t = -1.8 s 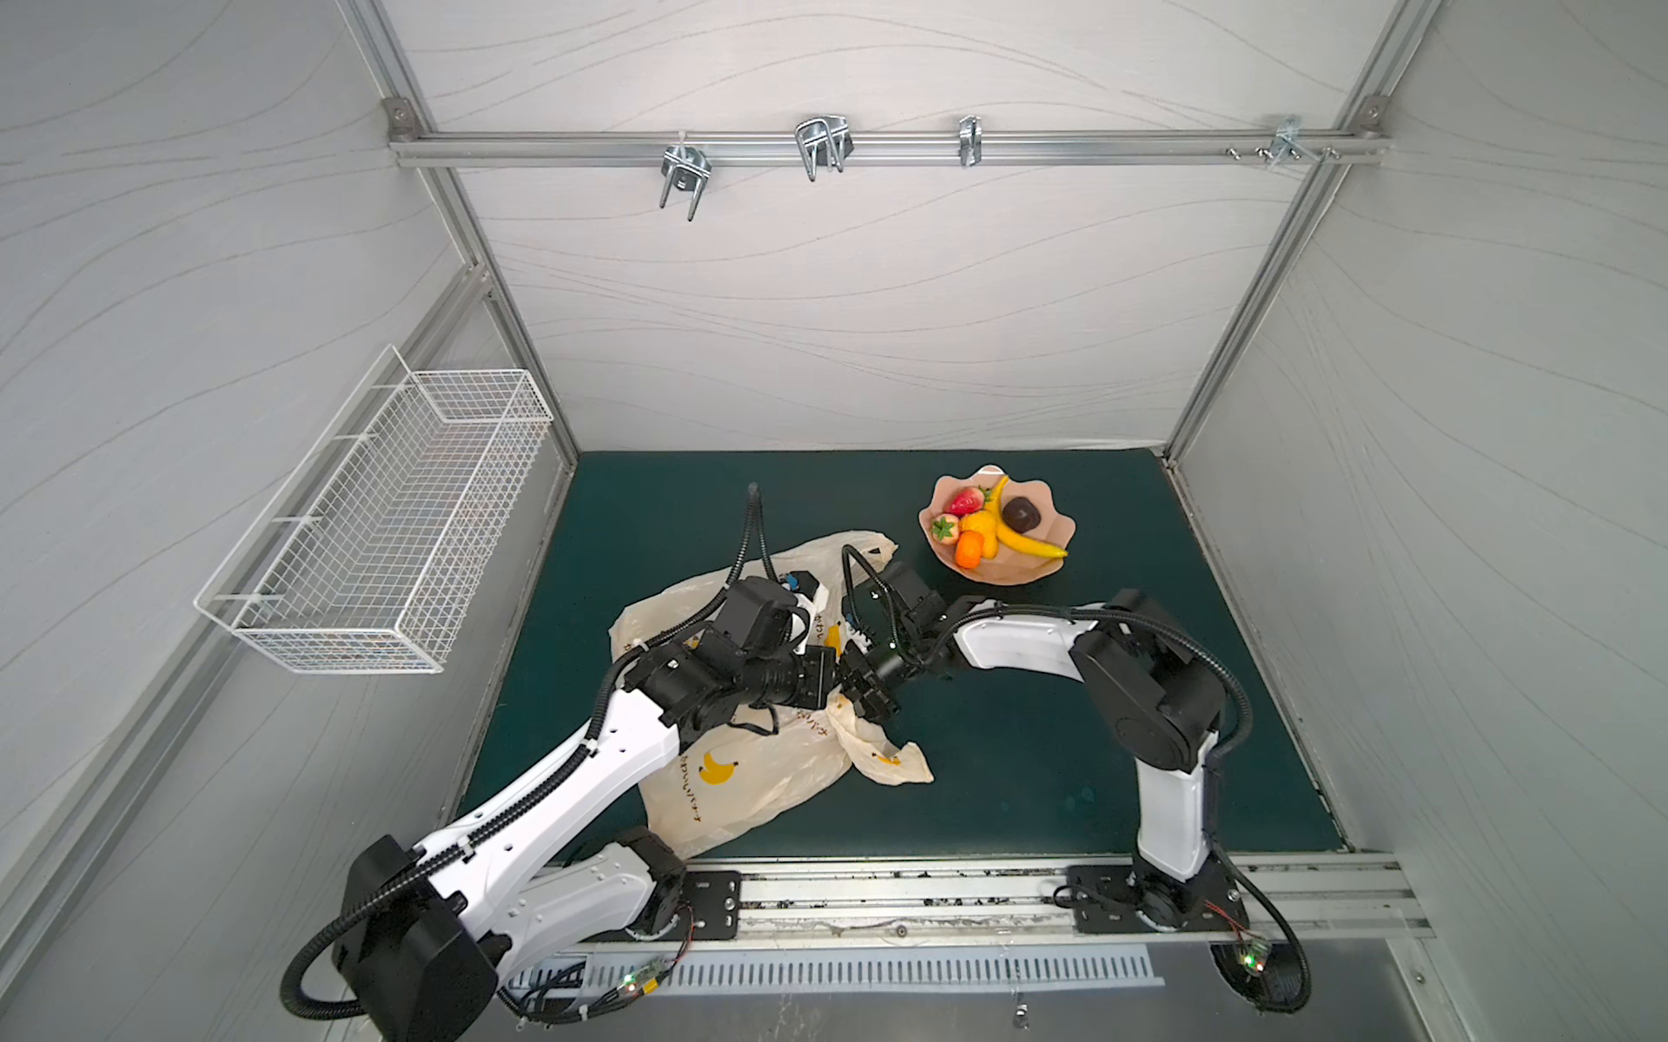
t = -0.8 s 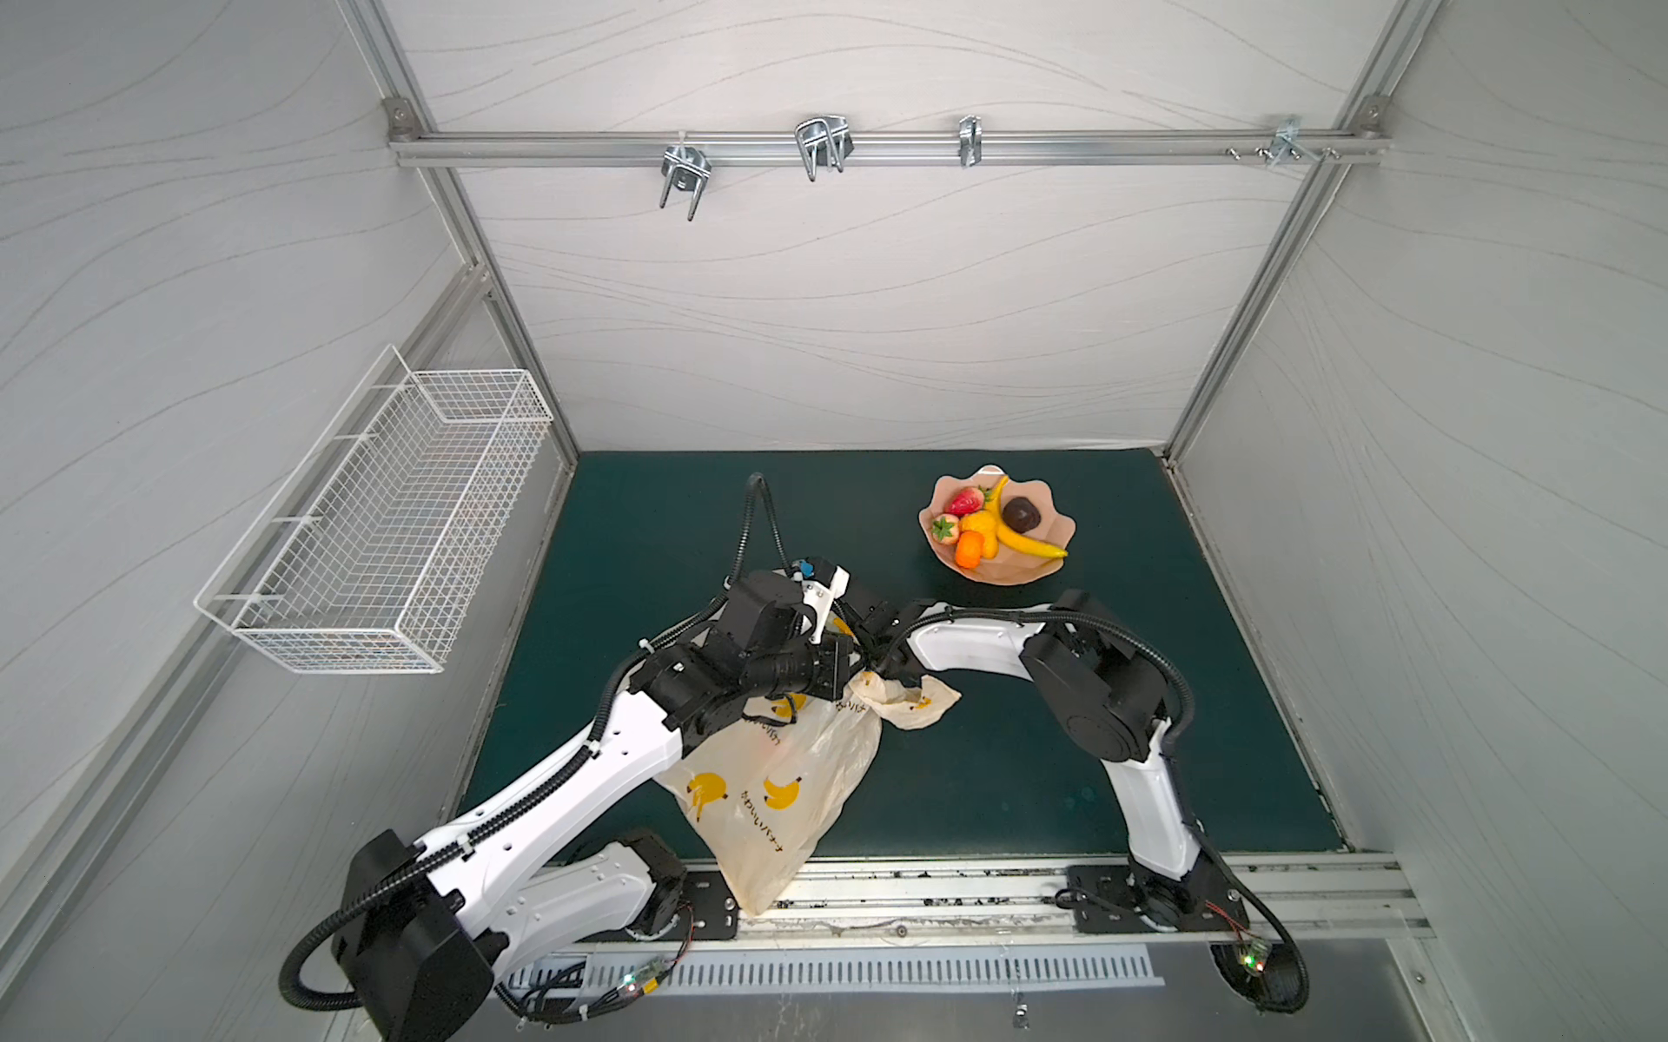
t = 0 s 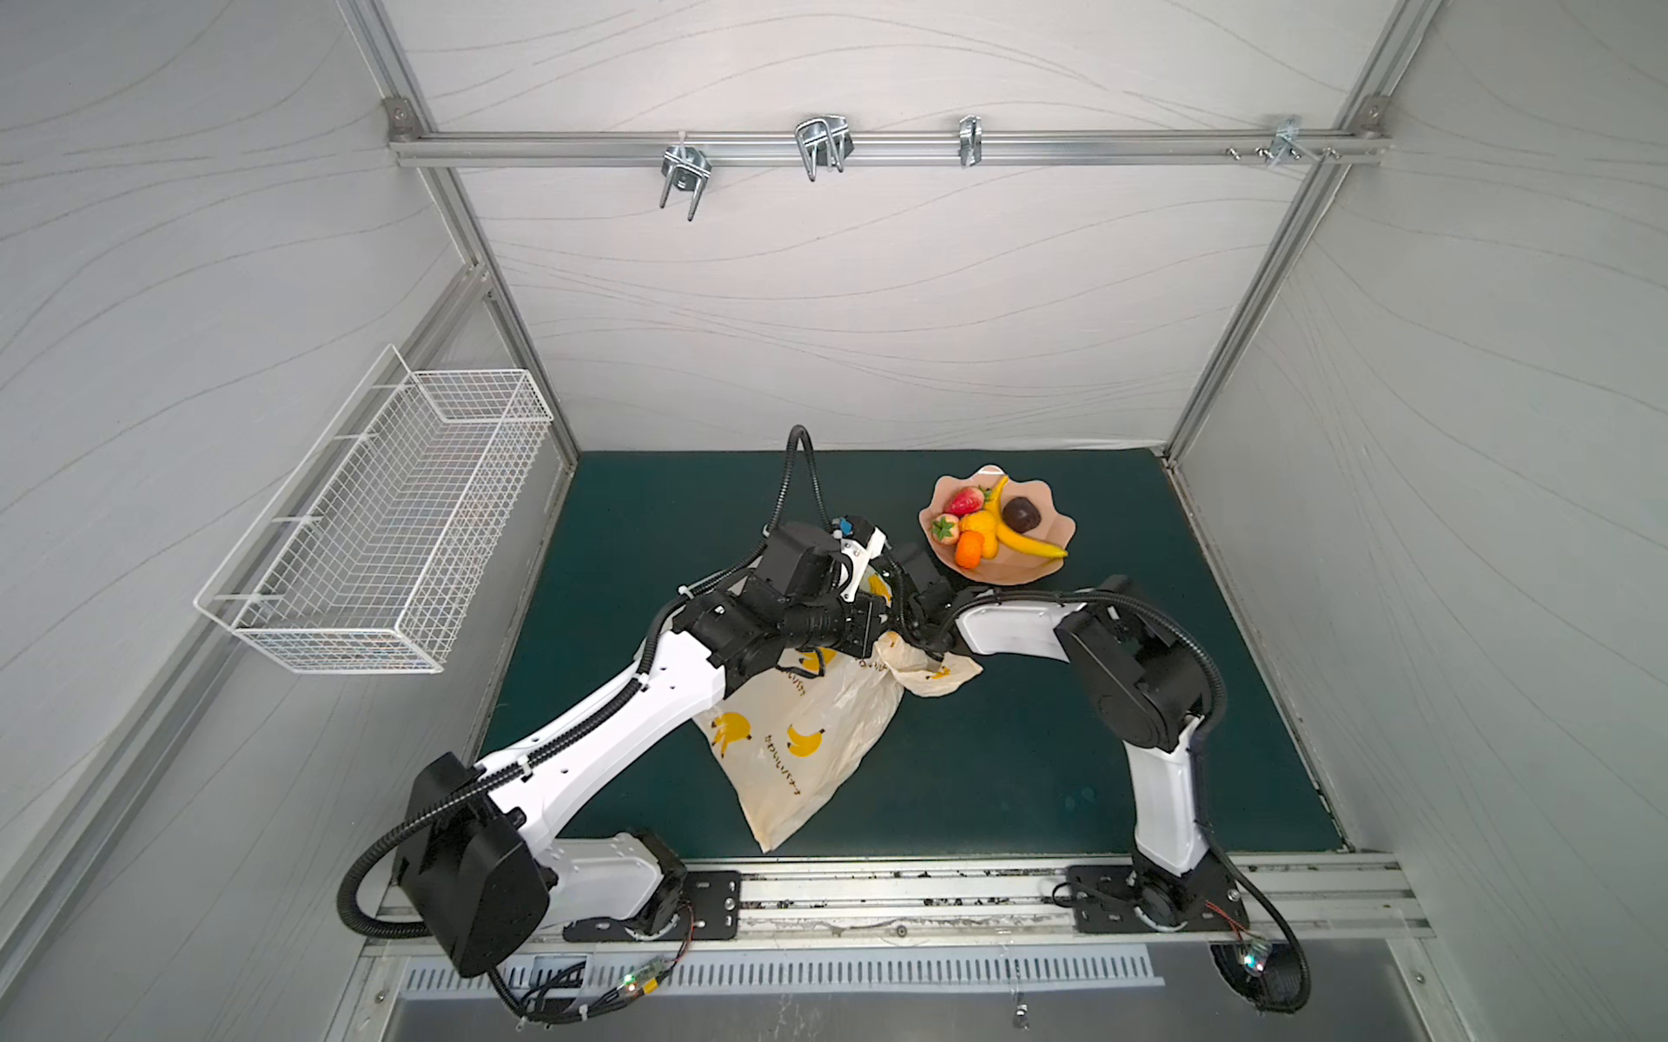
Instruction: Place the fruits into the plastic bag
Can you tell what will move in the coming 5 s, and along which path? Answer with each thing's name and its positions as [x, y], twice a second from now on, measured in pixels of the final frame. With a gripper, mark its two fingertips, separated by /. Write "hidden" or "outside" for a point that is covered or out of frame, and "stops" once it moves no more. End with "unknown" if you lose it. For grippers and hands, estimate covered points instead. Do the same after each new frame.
cream plastic bag with banana print: [813, 698] [824, 633] [845, 623] [851, 623] [854, 624] [863, 625] stops
robot's left gripper: [894, 618]/[895, 619] [868, 634]/[869, 634] [856, 644]/[856, 644] [859, 641]/[859, 641] [859, 642]/[860, 642] [846, 631]/[846, 631] [847, 630]/[848, 630] [844, 631]/[845, 631] [837, 626]/[838, 626] stops
robot's right gripper: [796, 657]/[827, 696] [827, 633]/[858, 672] [847, 614]/[881, 647] [843, 594]/[874, 628] [871, 545]/[889, 594] [884, 556]/[905, 606] [906, 574]/[935, 615] [901, 572]/[931, 603] [919, 622]/[952, 648] [954, 614]/[985, 643] [1006, 571]/[1042, 603]

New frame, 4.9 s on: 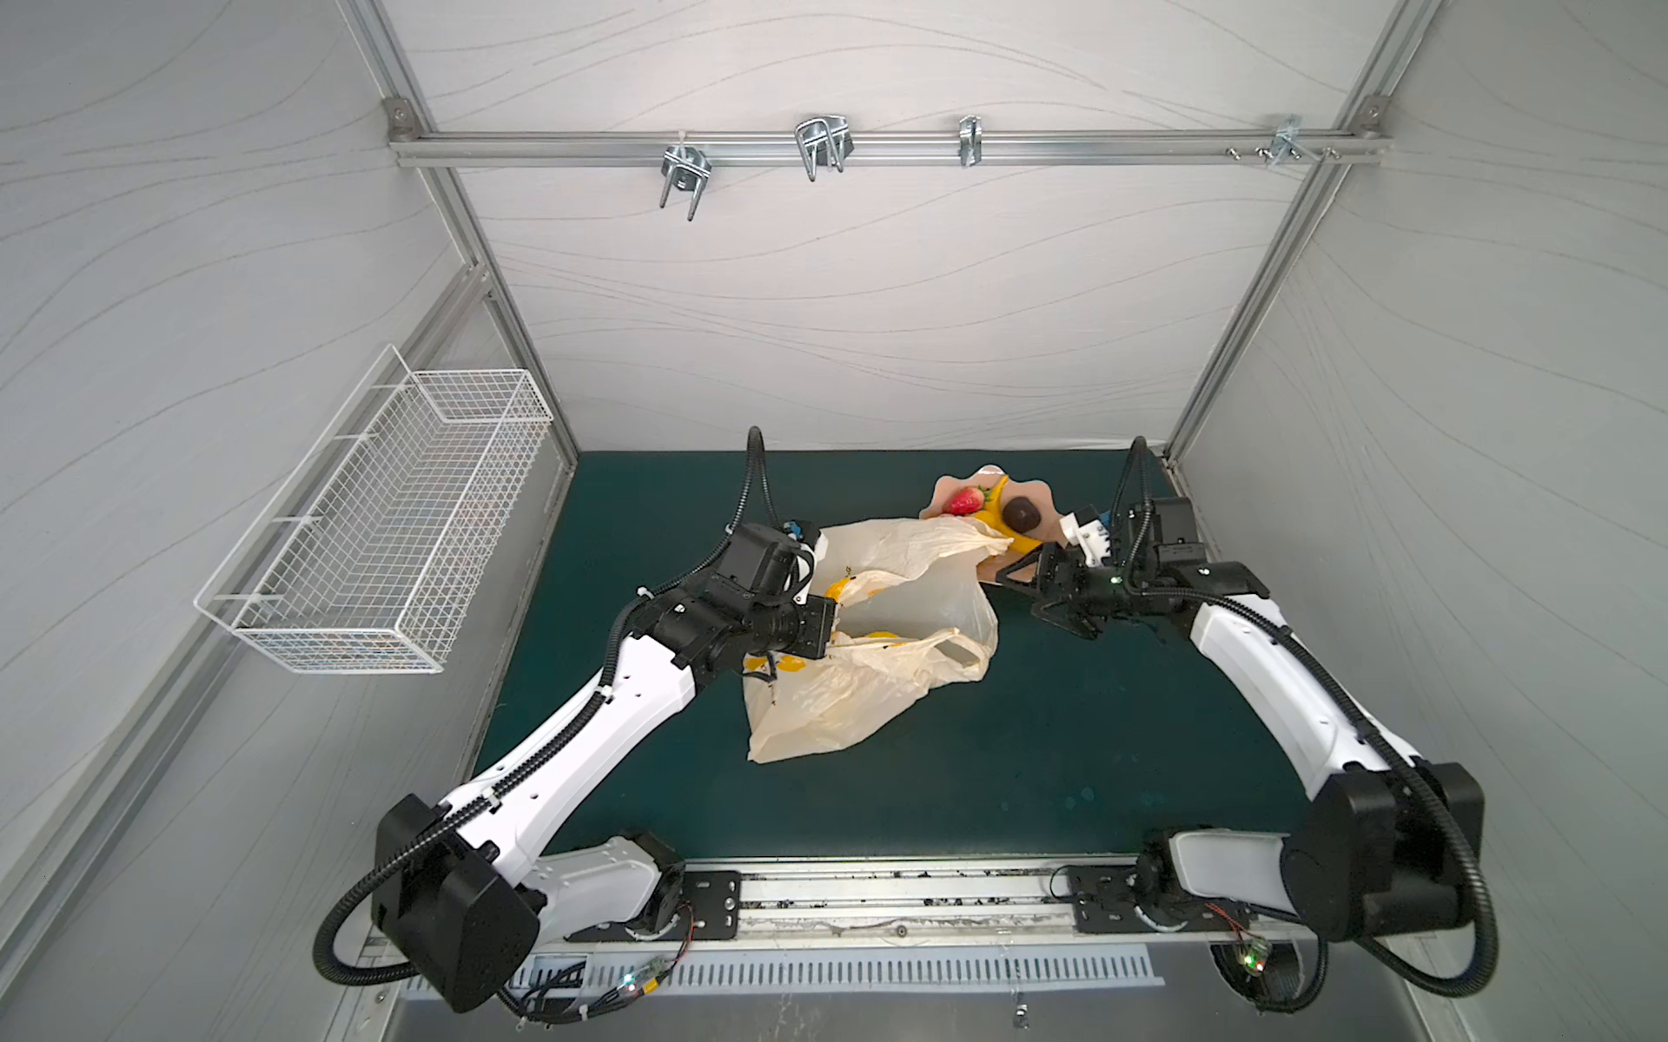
dark brown round fruit: [1022, 513] [1022, 513] [1022, 513] [1022, 513] [1022, 513] [1020, 511] [1019, 514] [1020, 514] [1022, 511] [1032, 518] [1042, 547]
robot's right gripper: [999, 577]/[1032, 609] [1020, 547]/[1062, 573] [1019, 520]/[1064, 545] [1012, 514]/[1056, 542] [1006, 502]/[1048, 530] [1002, 505]/[1043, 533] [1003, 515]/[1035, 534] [1007, 517]/[1034, 529] [1009, 519]/[1034, 530] [1016, 522]/[1041, 533] [1027, 552]/[1052, 564]

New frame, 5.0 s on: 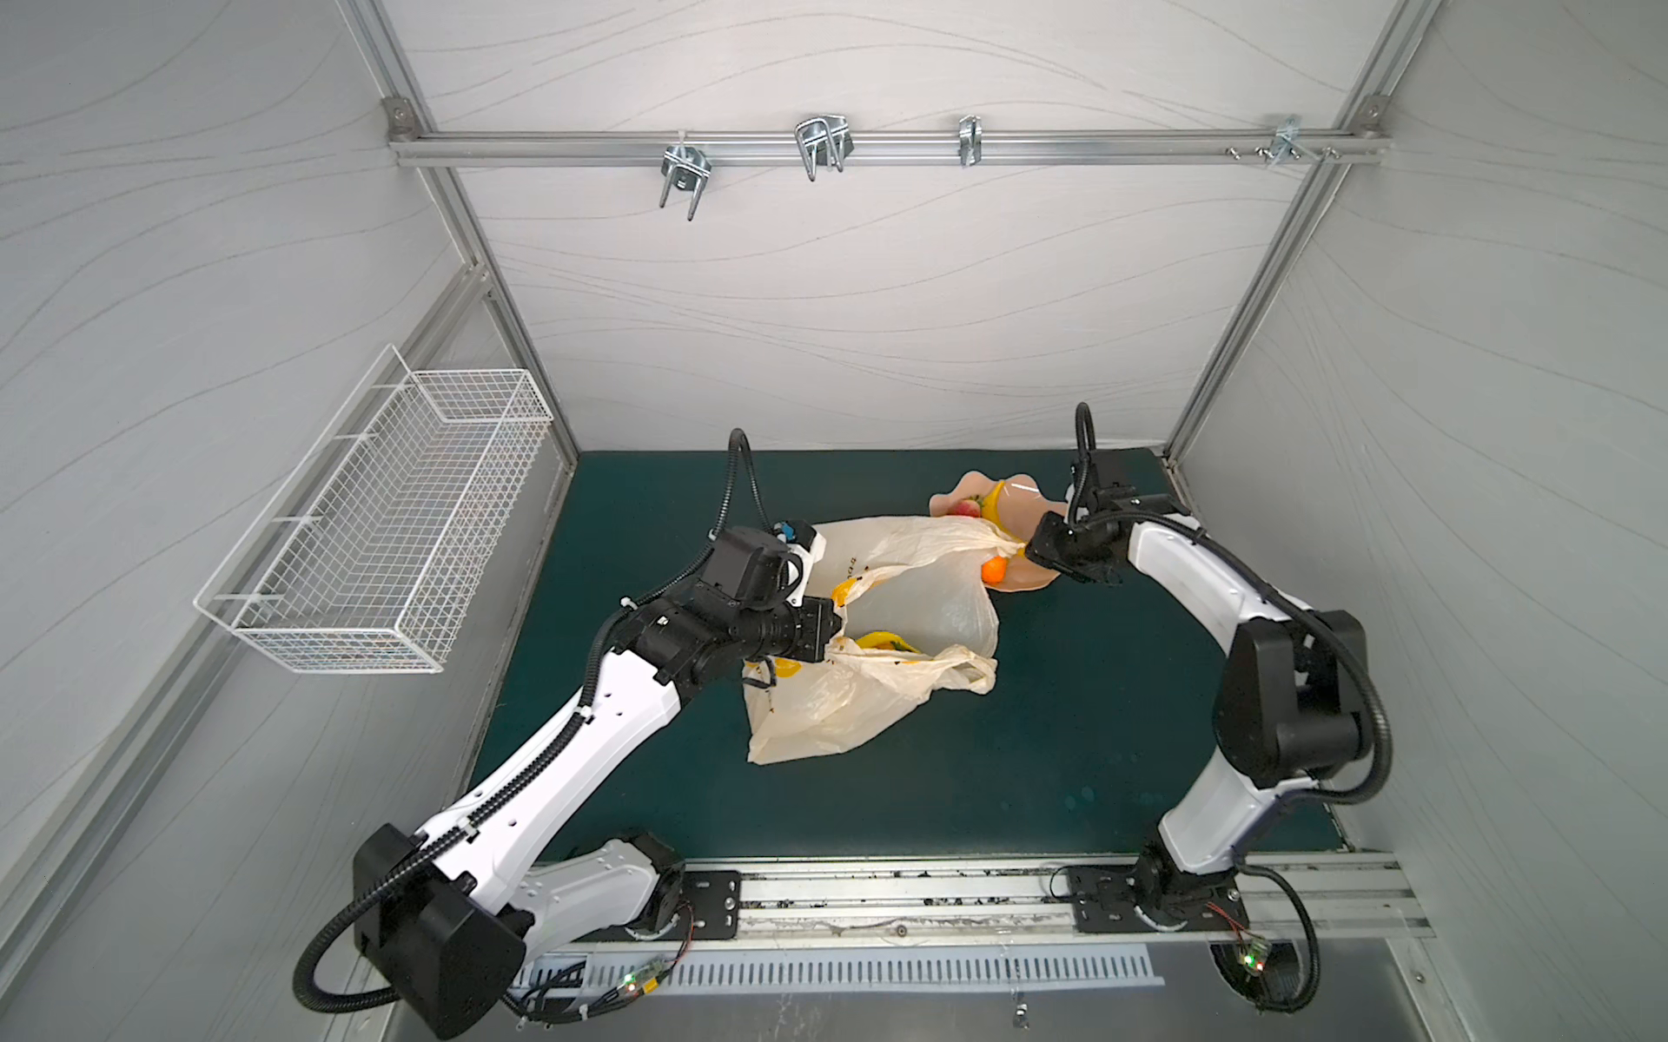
dark brown round fruit: [1042, 547] [1040, 567] [1006, 577] [974, 602] [961, 616] [953, 627] [938, 636] [909, 640] [895, 636] stops
robot's left gripper: [837, 622]/[838, 622] [841, 624]/[842, 624] [843, 623]/[844, 624] [845, 622]/[846, 622] [846, 622]/[847, 622] [851, 619]/[852, 619] stops
robot's right gripper: [1027, 552]/[1052, 564] [1031, 575]/[1055, 588] [989, 582]/[1010, 596] [957, 609]/[975, 623] [961, 630]/[980, 643] [953, 642]/[972, 651] [929, 644]/[947, 655] [894, 650]/[911, 662] [852, 661]/[870, 673] [840, 664]/[876, 688] [850, 661]/[890, 682]

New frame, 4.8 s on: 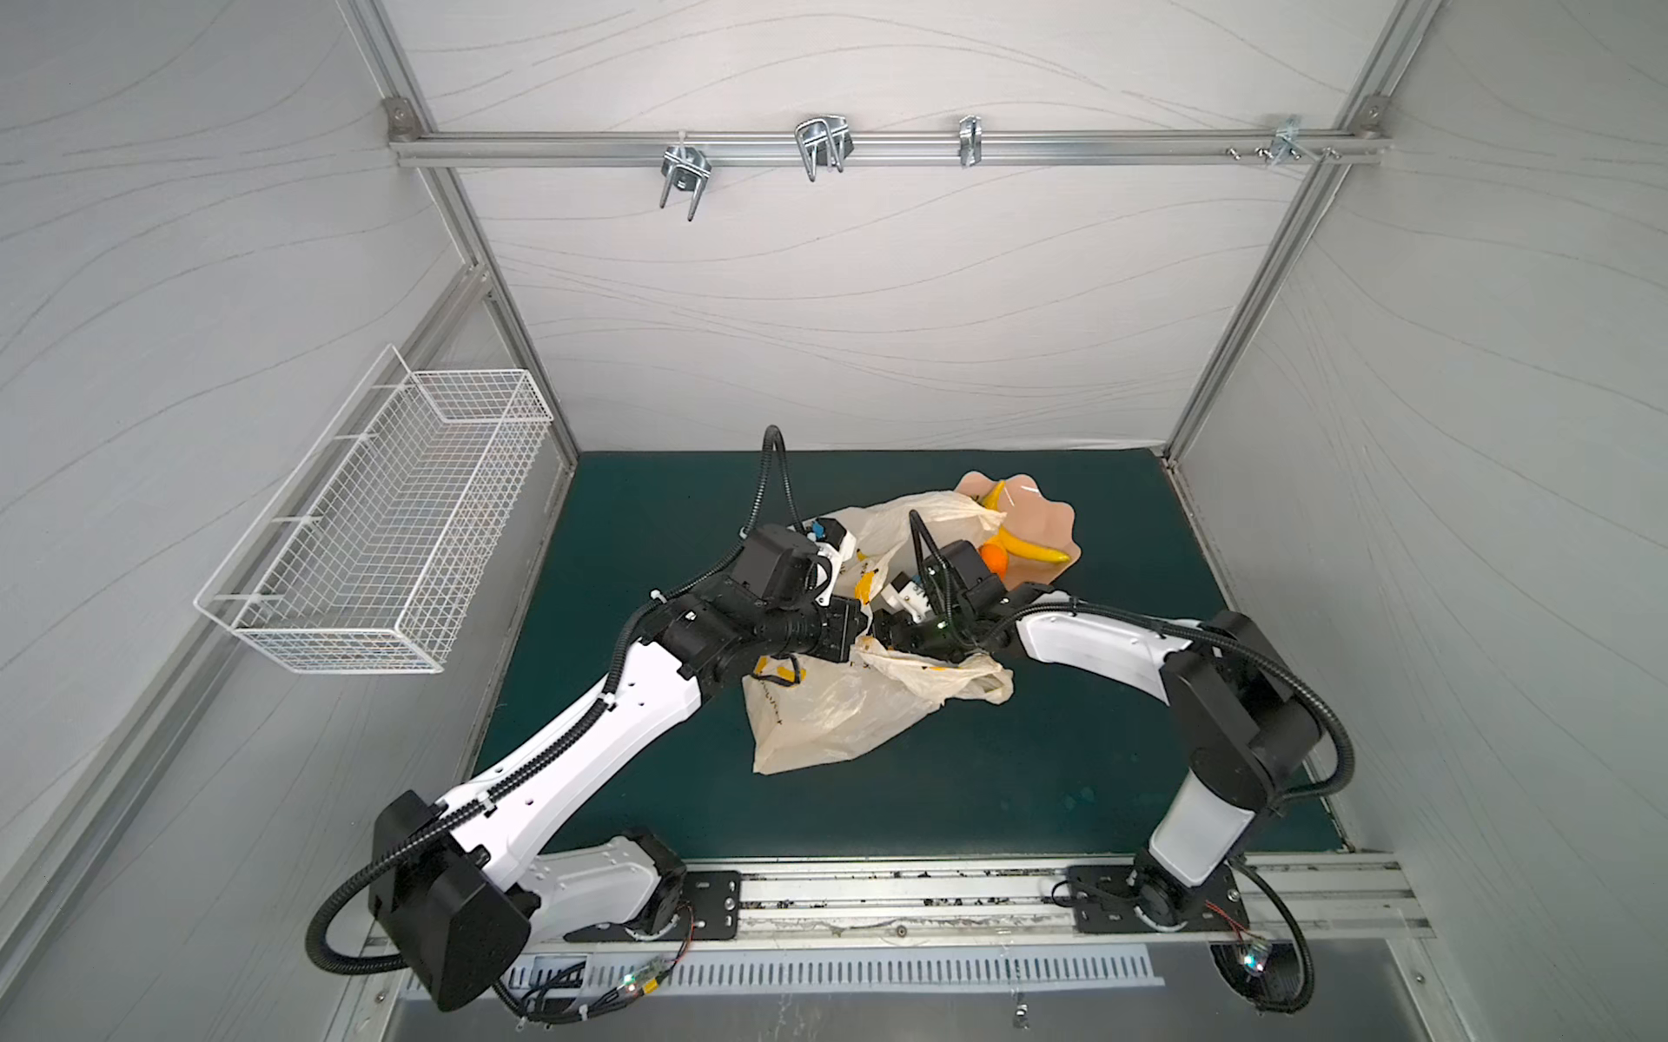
robot's right gripper: [843, 662]/[883, 685] [865, 669]/[907, 688] [884, 674]/[925, 679] [921, 649]/[960, 653] [968, 631]/[1004, 642] [1042, 584]/[1082, 615] [1040, 584]/[1076, 623] [1029, 525]/[1059, 560] [993, 525]/[1024, 552] [978, 552]/[1008, 571] [984, 564]/[1005, 576]

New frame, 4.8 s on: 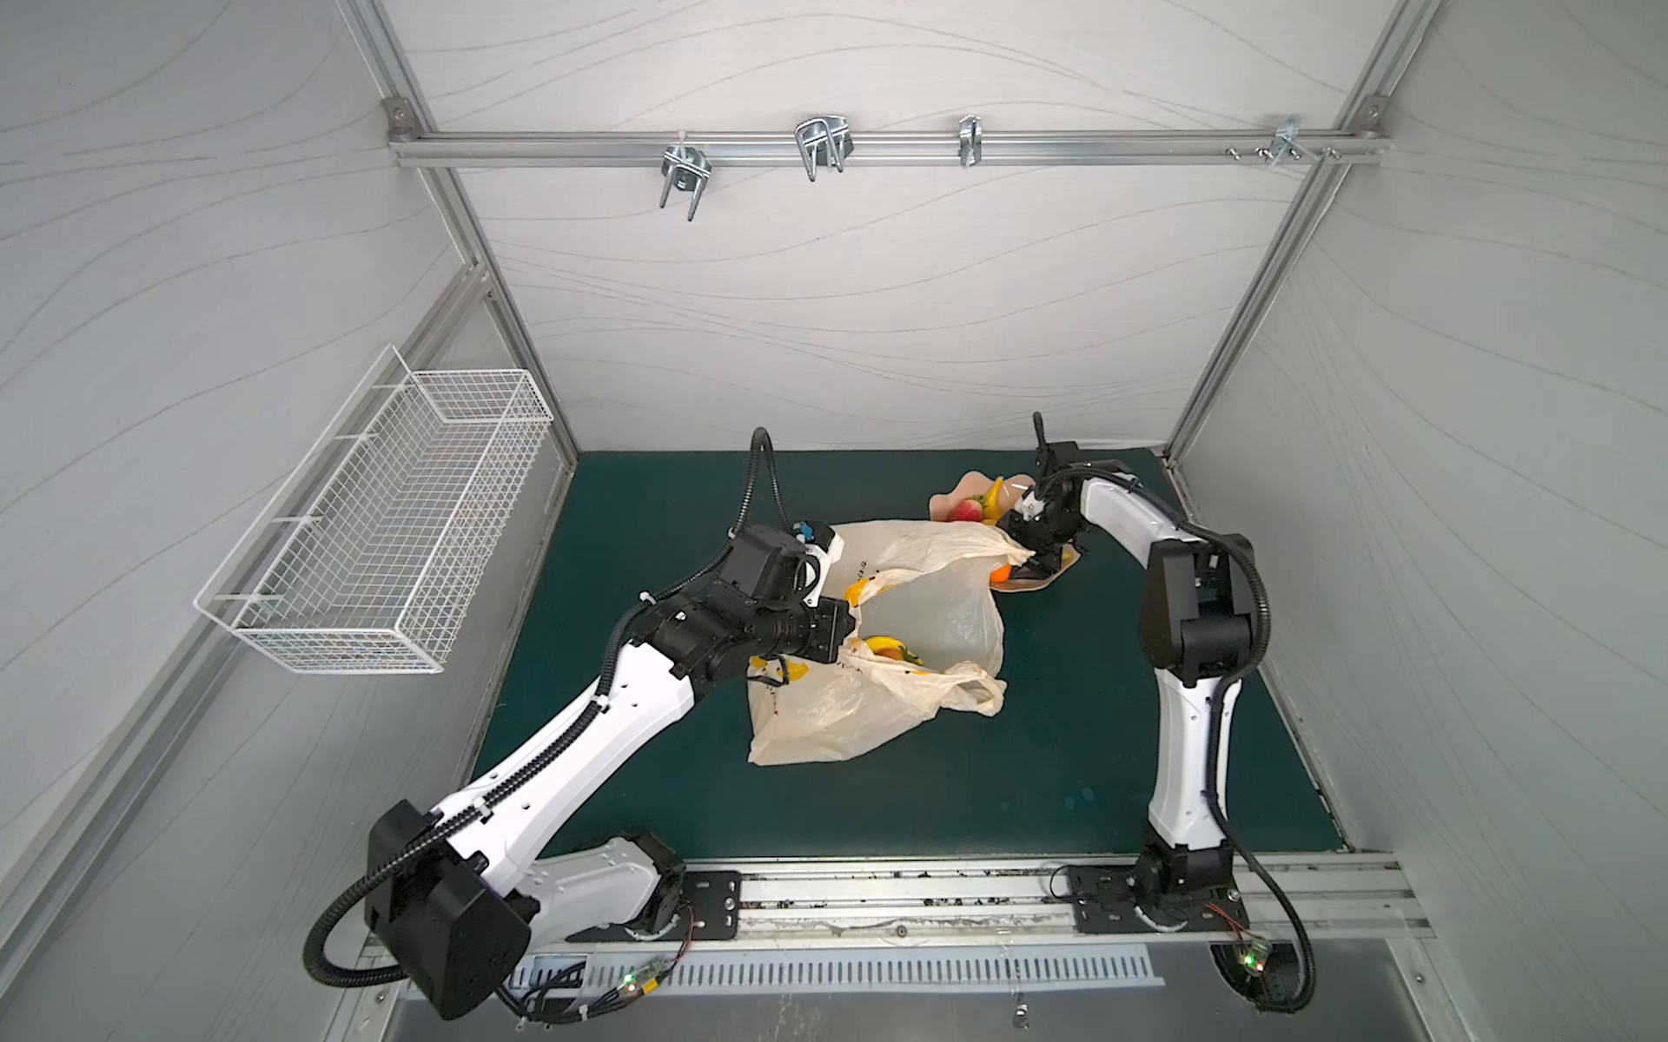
orange: [998, 570] [1001, 570] hidden hidden [1034, 529] [1044, 568] [1050, 600] [1048, 620] [1022, 620] [988, 630] [950, 642]
robot's right gripper: [980, 560]/[1006, 575] [985, 565]/[1004, 575] [989, 545]/[1008, 556] [995, 525]/[1014, 536] [1021, 518]/[1039, 531] [1033, 557]/[1051, 573] [1037, 595]/[1053, 613] [1034, 611]/[1049, 628] [1005, 615]/[1020, 632] [972, 625]/[986, 641] [929, 645]/[945, 659]

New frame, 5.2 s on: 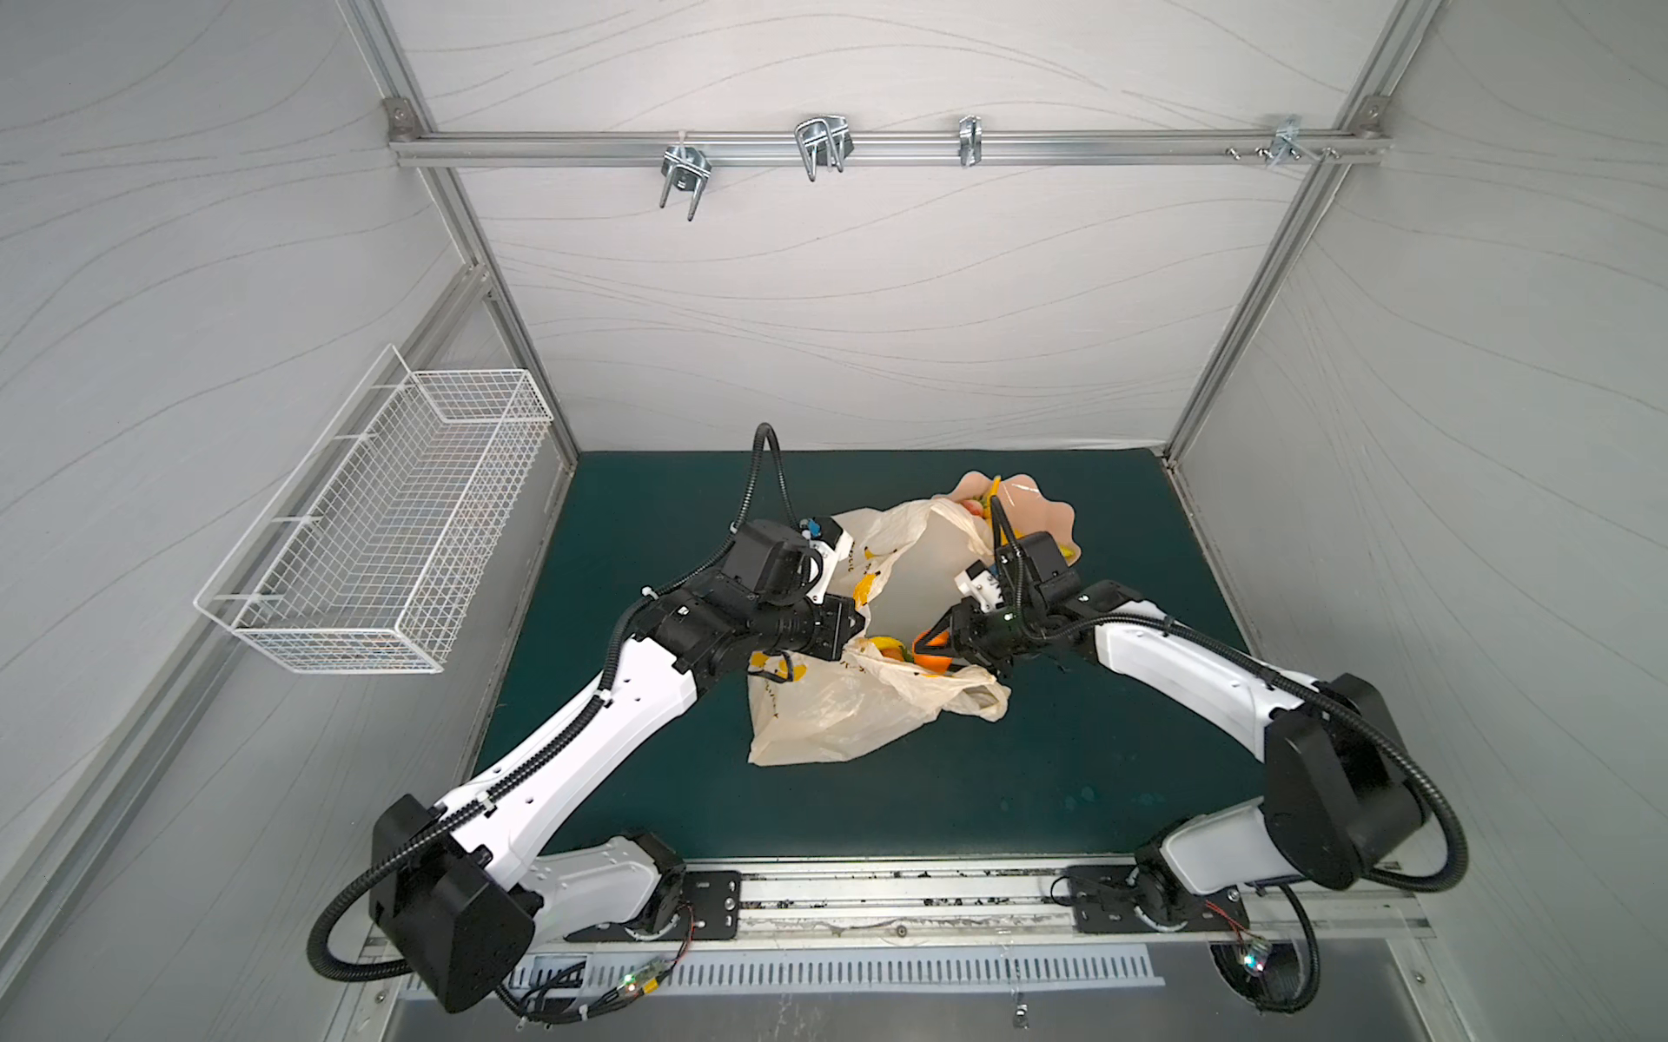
robot's right gripper: [916, 650]/[933, 663] [885, 664]/[902, 676] [854, 680]/[872, 691] [845, 691]/[865, 703] [841, 690]/[878, 710] [872, 658]/[911, 682] [915, 627]/[953, 656] [943, 621]/[981, 652] [991, 603]/[1028, 639] [999, 604]/[1038, 640] [1002, 568]/[1044, 600]

